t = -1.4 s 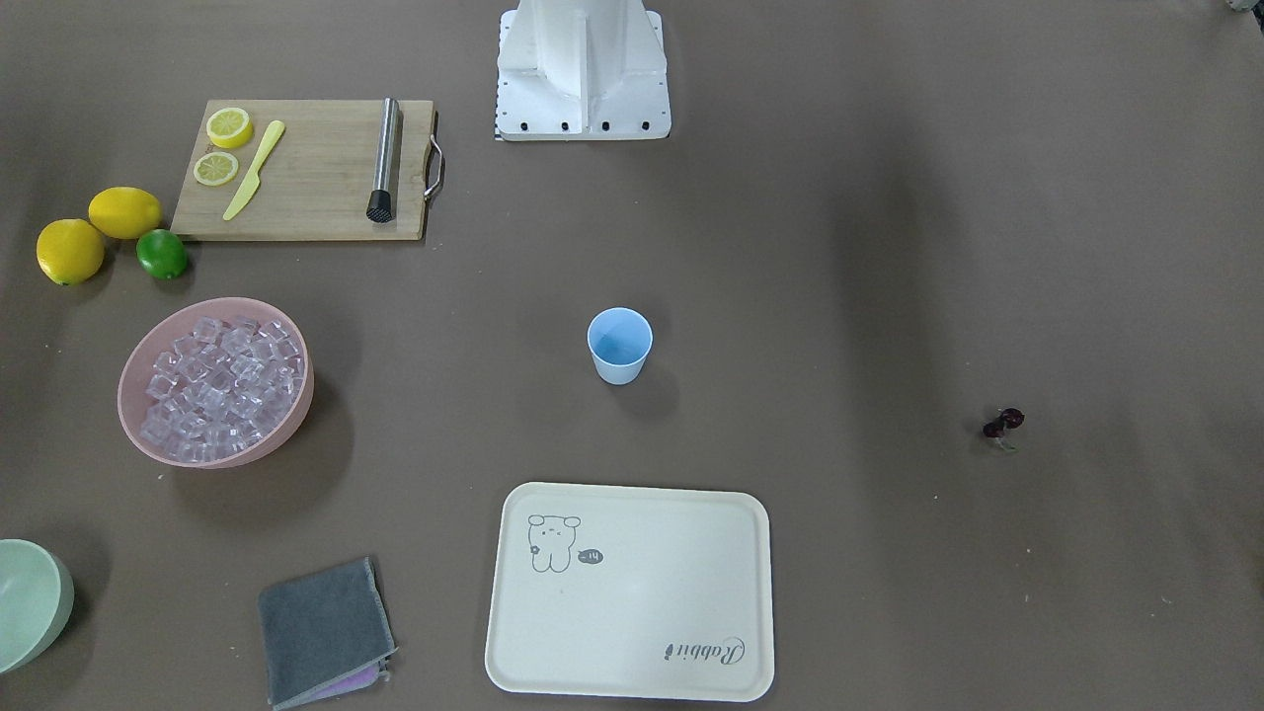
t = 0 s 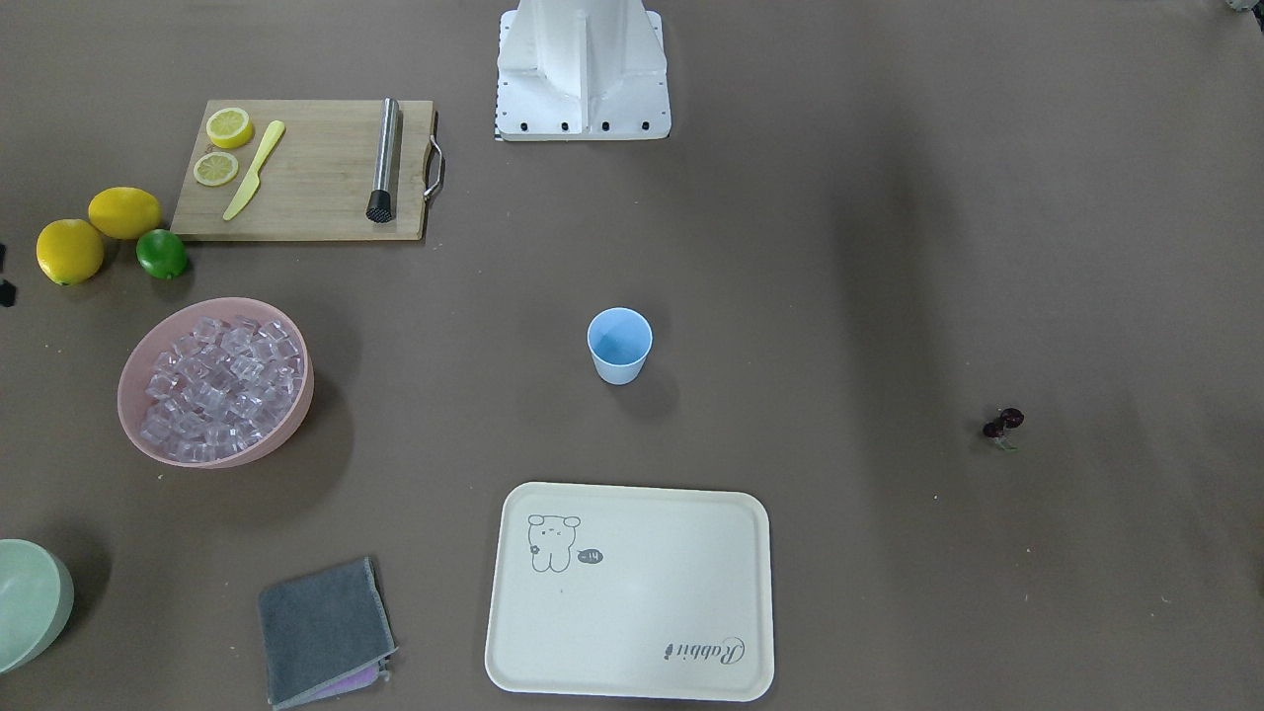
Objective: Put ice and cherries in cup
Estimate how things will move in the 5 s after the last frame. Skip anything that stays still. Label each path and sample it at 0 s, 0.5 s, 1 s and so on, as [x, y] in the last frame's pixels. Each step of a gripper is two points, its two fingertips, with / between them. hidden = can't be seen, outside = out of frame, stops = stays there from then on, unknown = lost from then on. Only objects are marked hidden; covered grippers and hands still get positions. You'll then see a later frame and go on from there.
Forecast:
robot's right gripper: [2, 299]/outside [198, 324]/[108, 336] [230, 349]/[151, 359] [245, 380]/[177, 388] [255, 388]/[193, 397] [250, 391]/[196, 398] [247, 393]/[207, 398] [240, 390]/[227, 391] [246, 389]/[219, 393] [276, 391]/[219, 399] [283, 392]/[230, 399]

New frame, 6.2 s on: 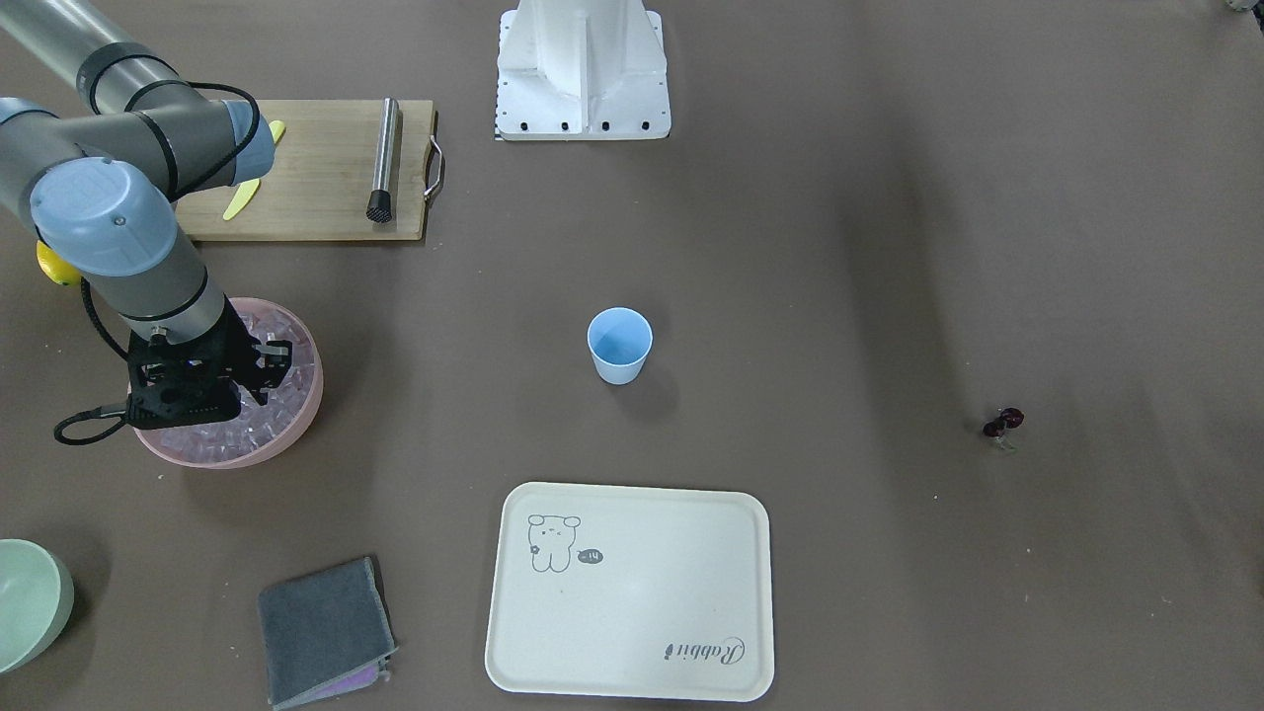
robot's right gripper: [263, 397]/[242, 399] [310, 391]/[287, 392] [505, 374]/[484, 373] [623, 343]/[603, 342] [636, 340]/[590, 339] [495, 351]/[414, 353] [281, 367]/[192, 372] [292, 354]/[207, 360] [299, 348]/[227, 355] [275, 350]/[245, 353] [274, 349]/[245, 351]

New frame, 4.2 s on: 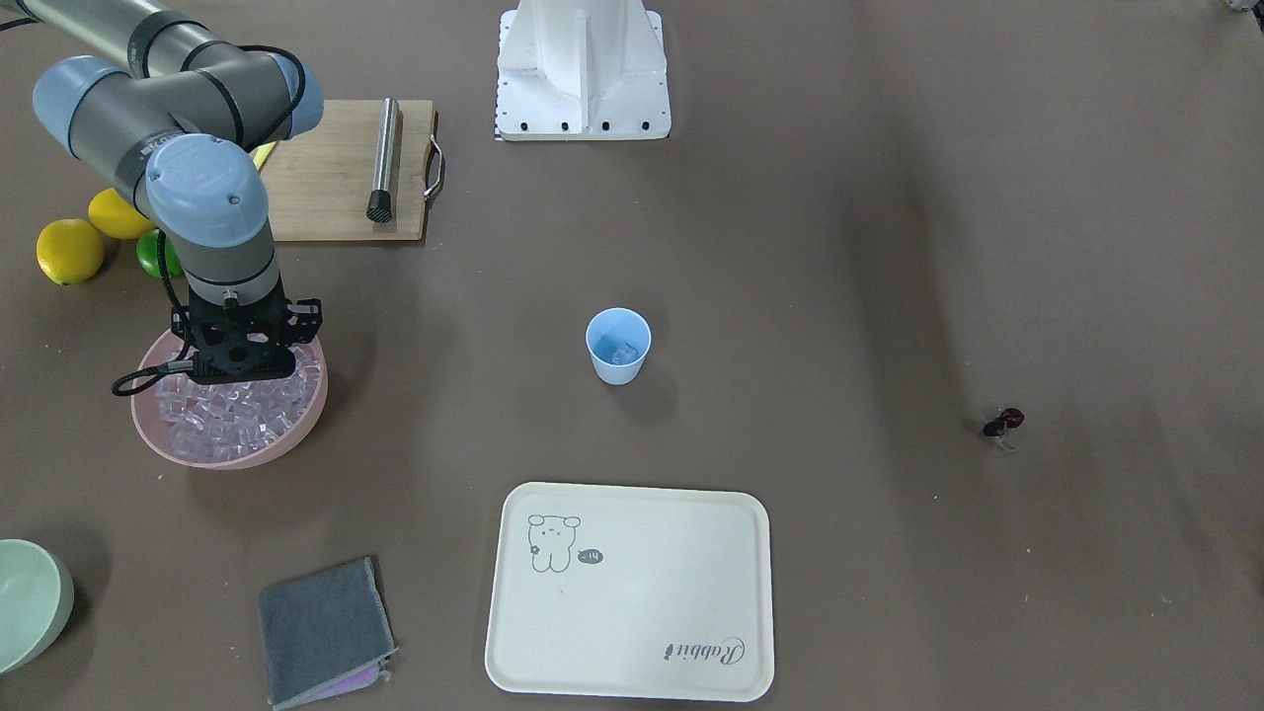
robot's right gripper: [287, 350]/[236, 354] [273, 349]/[244, 351] [285, 353]/[254, 357] [427, 355]/[397, 356] [604, 344]/[577, 343] [627, 340]/[592, 339] [581, 326]/[504, 325] [354, 362]/[266, 371] [247, 378]/[163, 396] [252, 383]/[179, 401] [278, 369]/[213, 384]

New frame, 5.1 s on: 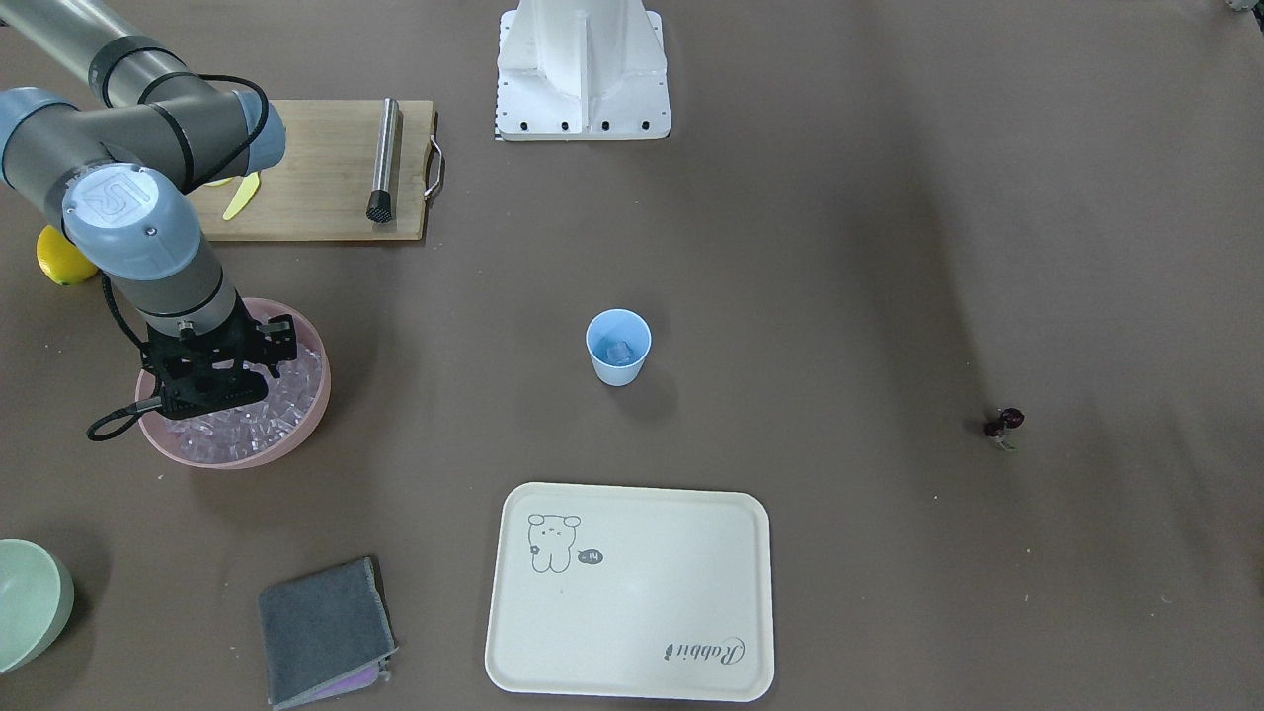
robot's left gripper: outside outside outside outside outside outside outside outside outside/[1253, 339] [1172, 416]/[1086, 408] [1106, 427]/[1024, 417]
robot's right gripper: [277, 369]/[215, 383] [266, 369]/[217, 382] [254, 374]/[227, 381] [249, 381]/[221, 387] [393, 357]/[364, 360] [603, 340]/[578, 341] [633, 329]/[606, 331] [605, 331]/[537, 335] [240, 423]/[136, 442] outside outside

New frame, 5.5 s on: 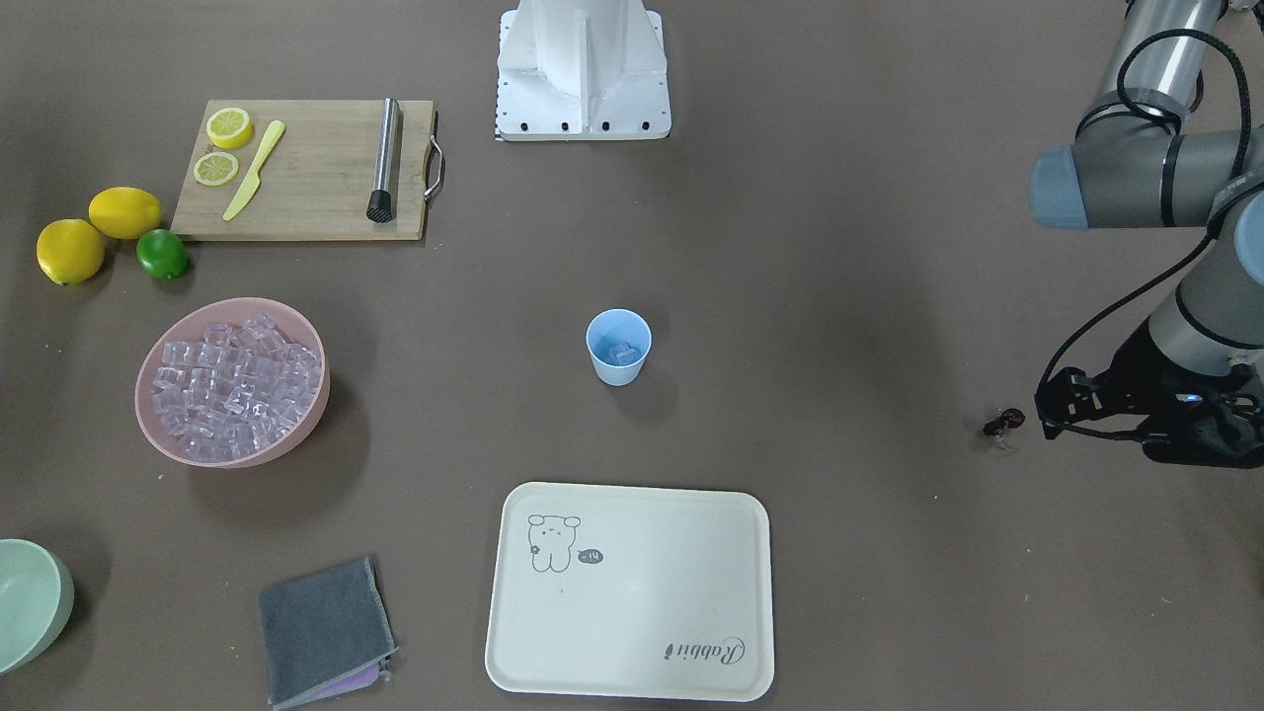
pair of dark cherries: [1003, 423] [1003, 423] [1003, 423] hidden hidden hidden hidden hidden hidden hidden [625, 310]
robot's left gripper: [1137, 436]/[1049, 430] [1116, 428]/[1040, 416] [1027, 437]/[958, 420] [1012, 440]/[966, 429] [1001, 444]/[989, 442] [1011, 449]/[999, 446] [1012, 457]/[1004, 456] [973, 446]/[964, 446] [793, 377]/[785, 377] [654, 314]/[646, 314] [635, 306]/[627, 306]

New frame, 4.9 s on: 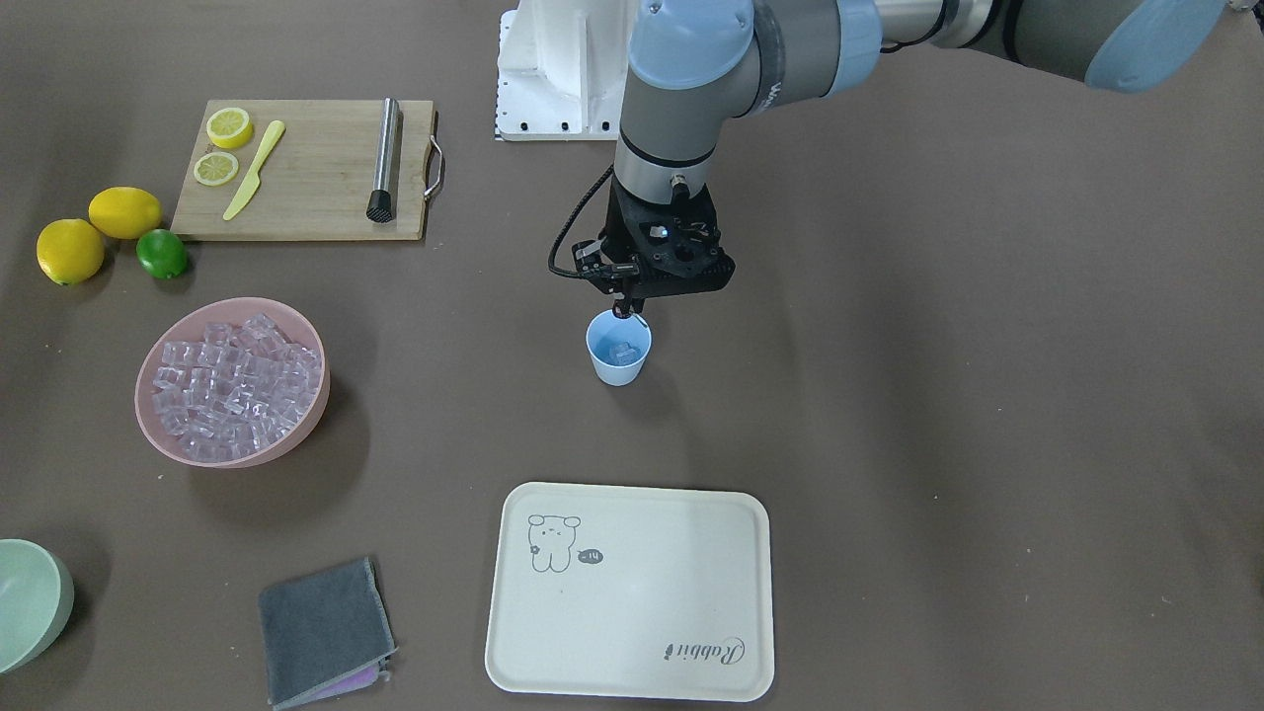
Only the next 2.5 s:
pair of dark cherries: [626, 308] [621, 324] [616, 340] stops
robot's left gripper: [636, 306]/[628, 307] [637, 305]/[620, 307] [727, 311]/[654, 316] [1178, 380]/[1098, 386] outside outside

